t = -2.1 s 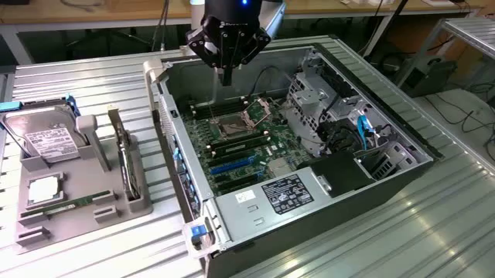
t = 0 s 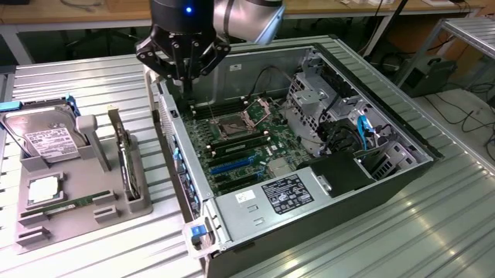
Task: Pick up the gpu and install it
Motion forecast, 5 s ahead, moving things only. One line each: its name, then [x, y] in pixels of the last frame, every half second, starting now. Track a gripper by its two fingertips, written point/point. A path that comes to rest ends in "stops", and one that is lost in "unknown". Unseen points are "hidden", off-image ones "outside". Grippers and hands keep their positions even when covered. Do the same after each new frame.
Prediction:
gripper: [188, 94]/[188, 94] [176, 100]/[176, 100] [164, 105]/[164, 105] [150, 110]/[150, 110] [135, 117]/[134, 117] [119, 125]/[118, 125] [118, 126]/[118, 126] [118, 126]/[118, 126] [118, 126]/[118, 126] [123, 125]/[113, 127] [127, 124]/[109, 127]

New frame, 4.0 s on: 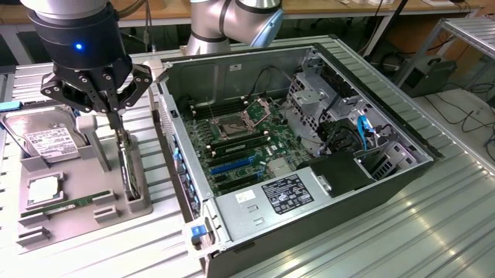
gripper: [118, 126]/[118, 126] [123, 125]/[113, 127] [127, 124]/[109, 127] [129, 130]/[111, 133] [130, 135]/[112, 138] [132, 141]/[115, 145] [133, 145]/[116, 148] [133, 149]/[116, 152] [130, 153]/[114, 156] [130, 156]/[114, 159] [130, 158]/[114, 161]

